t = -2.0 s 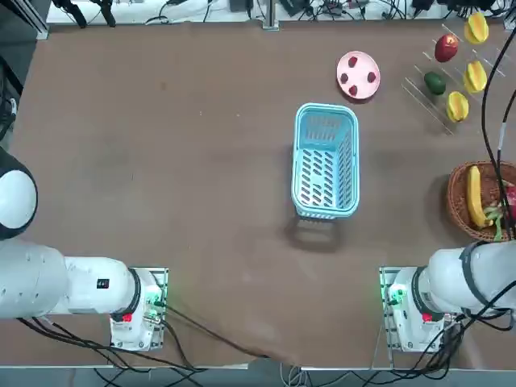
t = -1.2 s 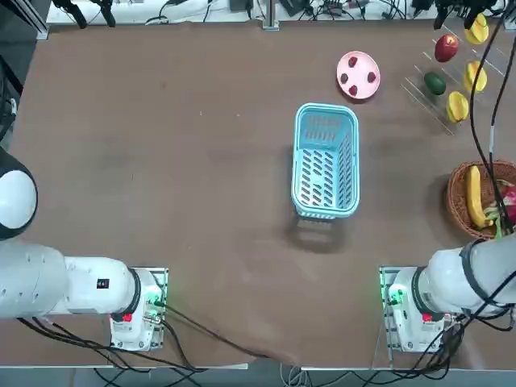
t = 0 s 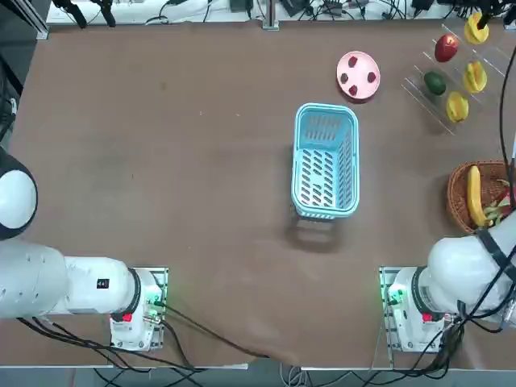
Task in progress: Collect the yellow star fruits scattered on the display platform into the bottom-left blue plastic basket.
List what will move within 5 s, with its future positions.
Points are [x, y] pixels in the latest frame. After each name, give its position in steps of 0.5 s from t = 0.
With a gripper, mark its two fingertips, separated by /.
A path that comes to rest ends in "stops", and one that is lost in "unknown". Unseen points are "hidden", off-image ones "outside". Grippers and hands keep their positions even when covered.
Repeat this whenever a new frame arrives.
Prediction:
yellow star fruit: [476, 28] [476, 28] [476, 28] [476, 28] [476, 28] [477, 28] [474, 27] [472, 30] [467, 16] [422, 31] [371, 70]
right gripper: [479, 28]/[506, 24] [483, 24]/[507, 23] [479, 21]/[504, 19] [476, 24]/[500, 22] [472, 29]/[497, 27] [473, 29]/[490, 27] [473, 27]/[485, 26] [472, 29]/[484, 28] [467, 13]/[479, 13] [420, 25]/[432, 26] [368, 63]/[379, 65]

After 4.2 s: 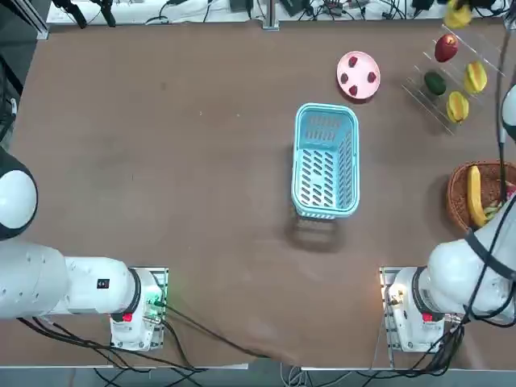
yellow star fruit: [457, 13] [387, 48] [355, 92] [330, 136] [314, 179] [315, 174] [320, 171] [324, 174] stops
right gripper: [456, 9]/[468, 9] [384, 41]/[395, 43] [352, 84]/[362, 87] [327, 125]/[339, 130] [328, 119]/[349, 129] [376, 70]/[402, 80] [422, 61]/[447, 67] [463, 68]/[487, 70] [481, 75]/[504, 73] [477, 79]/[500, 76] [474, 82]/[496, 79]

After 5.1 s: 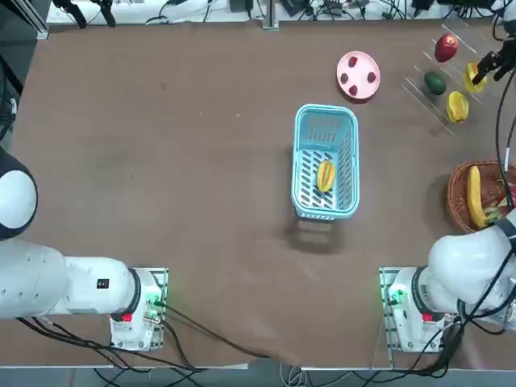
yellow star fruit: [475, 77] [476, 77] [473, 72] [475, 68] [476, 65] [467, 62] [420, 58] [360, 81] [319, 151] [308, 184] [307, 181]
right gripper: [474, 83]/[496, 80] [475, 82]/[491, 80] [474, 80]/[485, 79] [477, 75]/[487, 74] [481, 70]/[489, 69] [472, 64]/[481, 64] [424, 57]/[432, 57] [361, 76]/[368, 77] [337, 118]/[344, 118] [343, 119]/[360, 121] [379, 69]/[406, 75]

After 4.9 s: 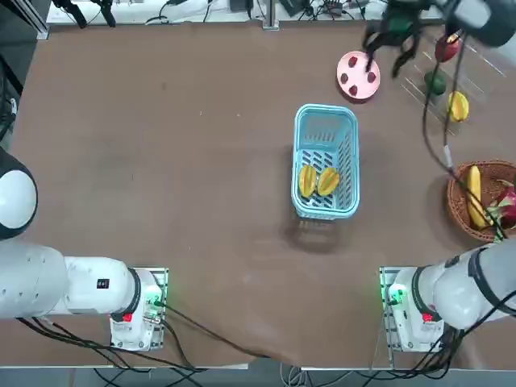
yellow star fruit: [457, 106] [457, 106] [457, 106] [457, 106] [457, 106] [457, 106] [457, 106] [457, 106] [457, 106] [456, 105] [442, 99]
right gripper: [367, 71]/[393, 77] [415, 65]/[442, 68] [454, 65]/[480, 66] [461, 81]/[485, 81] [456, 88]/[480, 88] [452, 93]/[475, 93] [452, 99]/[474, 98] [453, 104]/[472, 103] [454, 106]/[469, 105] [455, 104]/[467, 104] [440, 96]/[451, 96]

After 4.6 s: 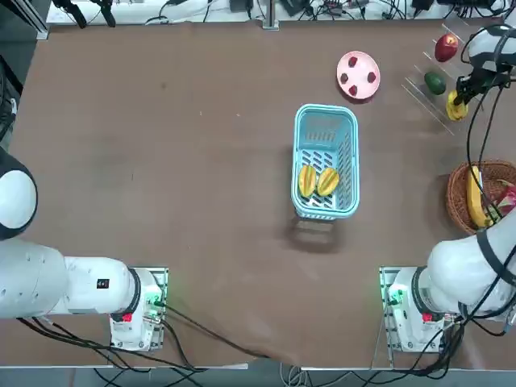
yellow star fruit: [456, 105] [437, 98] [417, 91] [377, 92] [330, 121] [321, 150] [318, 153] [315, 155] stops
right gripper: [456, 104]/[466, 103] [435, 94]/[446, 94] [415, 84]/[425, 85] [374, 85]/[384, 87] [327, 115]/[336, 119] [326, 125]/[346, 131] [382, 89]/[407, 91] [438, 52]/[469, 51] [463, 32]/[497, 29] [456, 29]/[490, 24] [449, 25]/[483, 19]

